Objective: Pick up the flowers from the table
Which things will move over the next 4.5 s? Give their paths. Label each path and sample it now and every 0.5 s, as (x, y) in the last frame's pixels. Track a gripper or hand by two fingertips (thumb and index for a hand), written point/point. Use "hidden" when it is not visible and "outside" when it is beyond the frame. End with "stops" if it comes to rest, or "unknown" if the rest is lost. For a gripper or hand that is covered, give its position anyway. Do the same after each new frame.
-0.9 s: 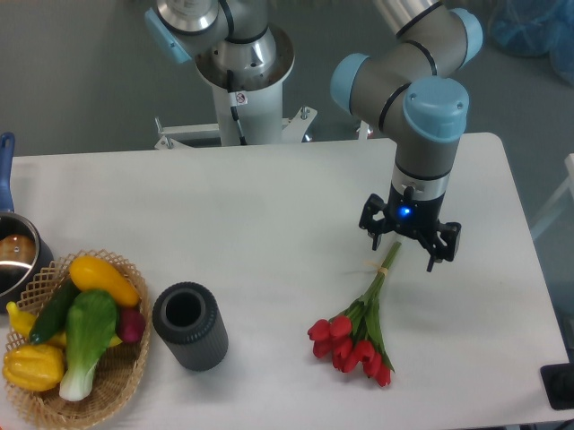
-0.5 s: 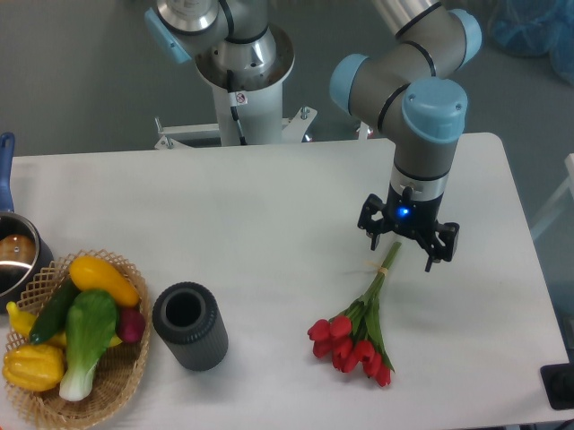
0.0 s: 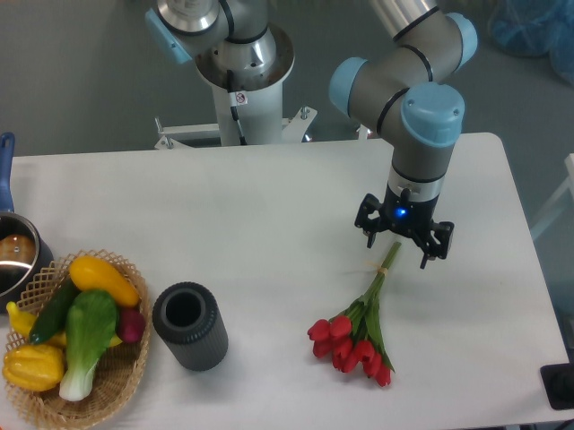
human hand: outside outside outside outside outside outside (79, 409)/(93, 360) (65, 415)/(77, 378) (46, 423)/(55, 402) (39, 427)/(33, 392)
gripper: (418, 265)/(370, 246) (413, 259)/(366, 241) (396, 273)/(353, 253) (399, 285)/(356, 265) (394, 290)/(352, 270) (387, 290)/(353, 274) (378, 288)/(362, 280) (381, 285)/(370, 280) (392, 278)/(380, 273) (386, 306)/(371, 299)

